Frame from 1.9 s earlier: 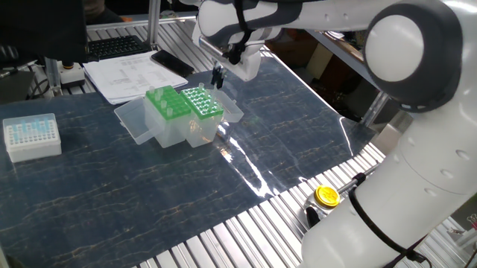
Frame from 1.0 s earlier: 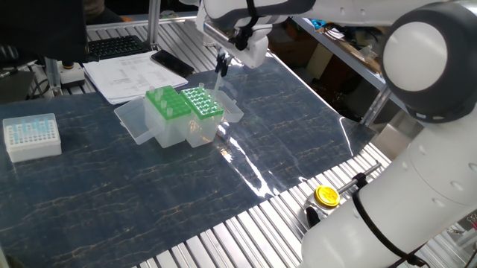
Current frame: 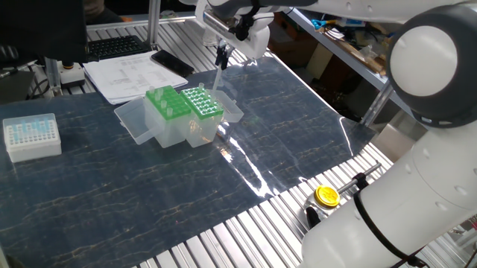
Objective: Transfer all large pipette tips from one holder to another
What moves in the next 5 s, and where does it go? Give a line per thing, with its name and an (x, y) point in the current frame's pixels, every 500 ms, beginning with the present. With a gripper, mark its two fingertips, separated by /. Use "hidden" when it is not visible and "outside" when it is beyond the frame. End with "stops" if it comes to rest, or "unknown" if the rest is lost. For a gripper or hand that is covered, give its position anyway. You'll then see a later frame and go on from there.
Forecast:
large clear pipette tip: (217, 80) (216, 78) (215, 77) (210, 77) (202, 78) (198, 78) (196, 78) (195, 78) (195, 78) (191, 78) (187, 78)
gripper: (221, 68)/(220, 67) (221, 66)/(219, 65) (217, 65)/(216, 64) (214, 65)/(212, 63) (206, 65)/(204, 64) (202, 66)/(201, 64) (199, 65)/(198, 64) (199, 65)/(198, 64) (199, 65)/(198, 64) (195, 66)/(194, 64) (193, 64)/(191, 63)

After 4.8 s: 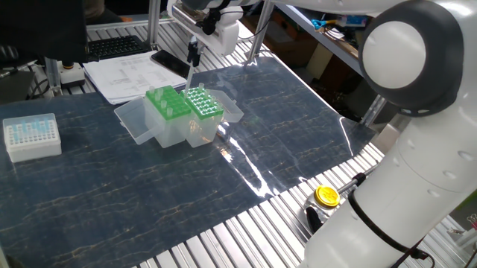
large clear pipette tip: (189, 78) (184, 78) (183, 80) (182, 82) (181, 84) (182, 86) (182, 88) (182, 91) (181, 98) (179, 105) (177, 112)
gripper: (194, 65)/(192, 64) (187, 64)/(185, 63) (186, 65)/(184, 63) (184, 69)/(183, 68) (185, 69)/(183, 68) (185, 70)/(183, 69) (186, 73)/(184, 72) (187, 77)/(185, 76) (186, 83)/(185, 81) stops

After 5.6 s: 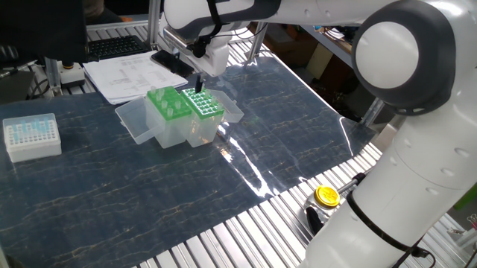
gripper: (191, 87)/(180, 78) (199, 92)/(177, 76) (210, 94)/(184, 81) (218, 96)/(190, 86) (219, 97)/(191, 87) (223, 99)/(194, 92) (223, 100)/(195, 92) (223, 101)/(195, 93) (223, 101)/(195, 92) (227, 99)/(199, 92) (232, 102)/(204, 96)

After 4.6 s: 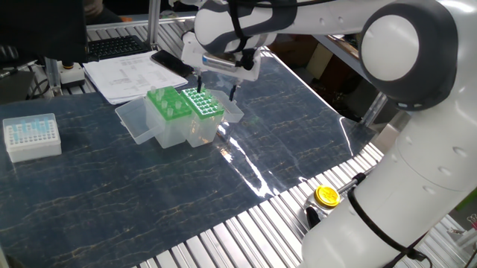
gripper: (228, 100)/(200, 93) (232, 102)/(205, 96) (233, 103)/(206, 97) (235, 108)/(208, 102) stops

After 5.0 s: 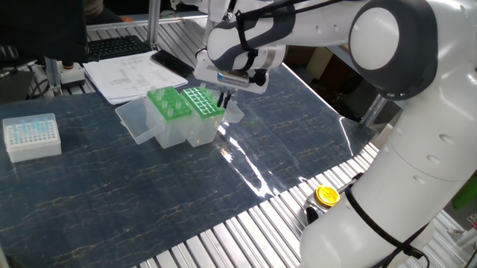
large clear pipette tip: (216, 120) (217, 118) (218, 111) (219, 104) (221, 95) (222, 88) (223, 80) (221, 77) (219, 75) (210, 78) (205, 79)
gripper: (234, 111)/(207, 105) (223, 105)/(222, 104) (224, 101)/(223, 100) (225, 91)/(224, 90) (226, 84)/(225, 84) (229, 74)/(227, 73) (229, 68)/(228, 67) (229, 63)/(228, 63) (226, 63)/(224, 62) (216, 66)/(215, 65) (208, 69)/(207, 68)

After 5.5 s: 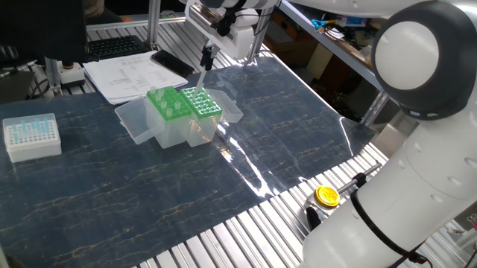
large clear pipette tip: (201, 81) (202, 80) (203, 80) (203, 80) (201, 80) (196, 81) (194, 82) stops
gripper: (206, 69)/(205, 68) (207, 69)/(206, 67) (208, 68)/(207, 67) (208, 68)/(207, 68) (206, 69)/(204, 68) (200, 69)/(199, 68) (198, 69)/(197, 68) stops

